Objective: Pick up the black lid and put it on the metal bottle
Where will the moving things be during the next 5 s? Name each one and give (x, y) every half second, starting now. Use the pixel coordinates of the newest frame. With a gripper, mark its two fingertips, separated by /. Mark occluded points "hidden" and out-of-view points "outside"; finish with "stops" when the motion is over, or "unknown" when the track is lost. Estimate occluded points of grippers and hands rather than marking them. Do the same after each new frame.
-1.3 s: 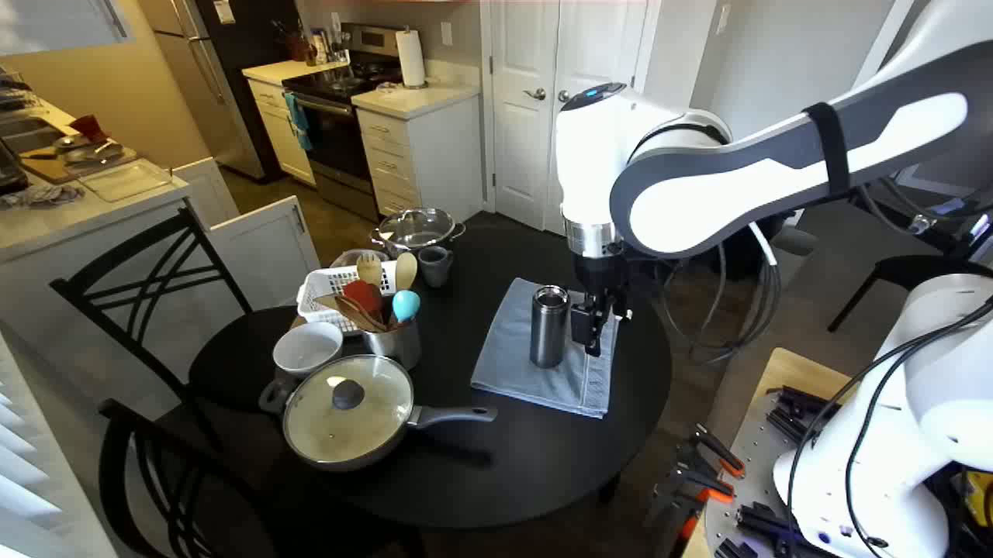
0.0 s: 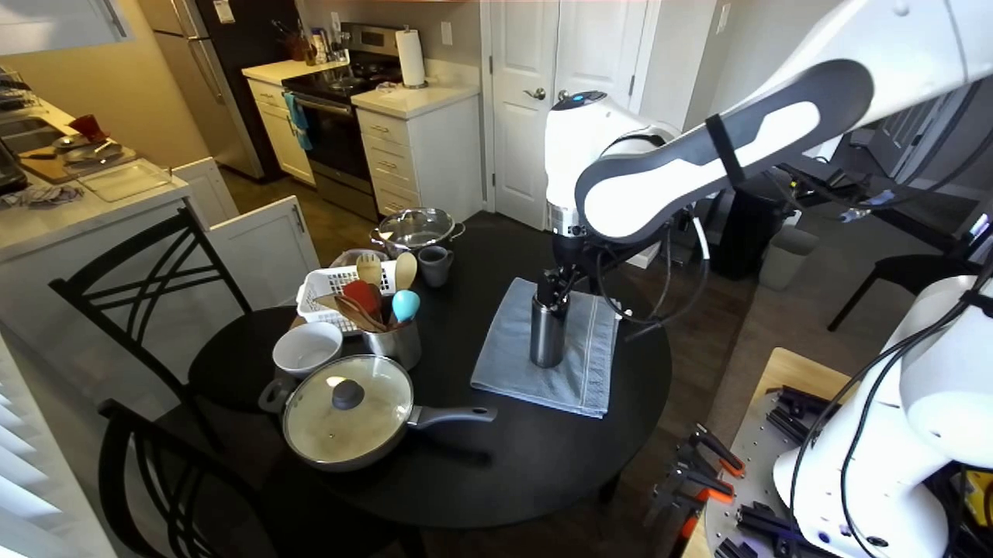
gripper: (594, 294)/(558, 316) (595, 273)/(556, 280) (615, 248)/(578, 245) (609, 270)/(576, 261) (609, 268)/(577, 259) (604, 274)/(575, 263) (581, 279)/(554, 266) (570, 282)/(543, 269) (567, 294)/(542, 283) (558, 289)/(546, 284) (555, 288)/(549, 286)

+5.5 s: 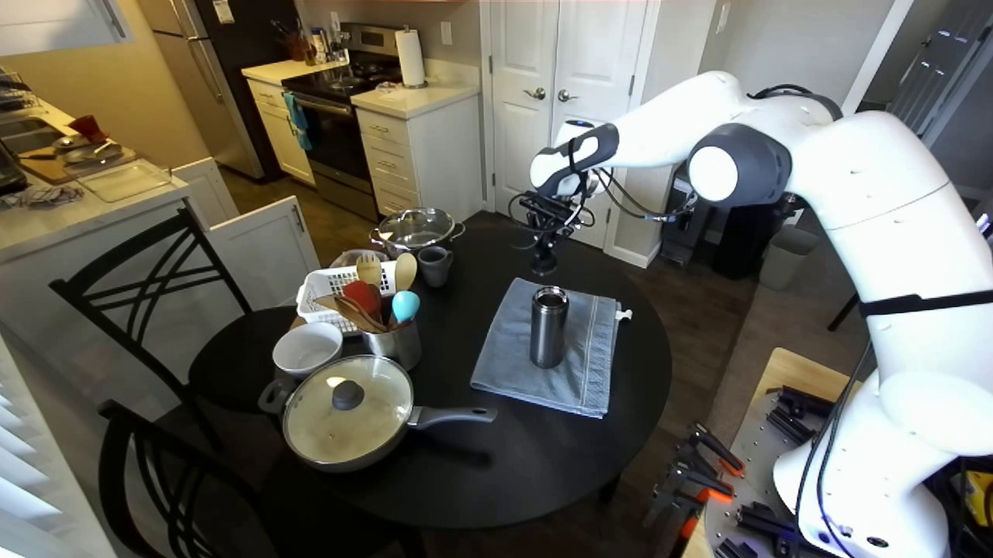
black lid: (543, 260) (536, 229) (545, 215) (554, 256) (549, 277) (549, 281) stops
gripper: (546, 254)/(540, 250) (539, 216)/(531, 213) (550, 202)/(540, 201) (560, 243)/(550, 243) (552, 265)/(543, 266) (553, 267)/(544, 267) stops

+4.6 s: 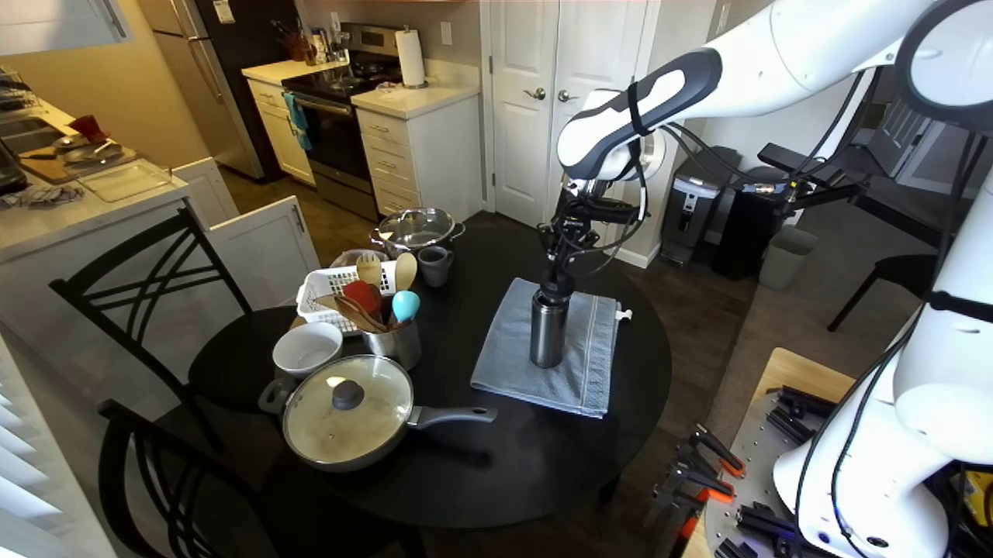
gripper: (562, 270)/(553, 269) (558, 271)/(549, 269) (555, 272)/(546, 271) (555, 272)/(546, 271) (557, 272)/(548, 271) (560, 275)/(551, 274) (556, 272)/(547, 271) (552, 276)/(543, 275) (554, 277)/(541, 275) (565, 275)/(534, 271) (571, 257)/(535, 256)

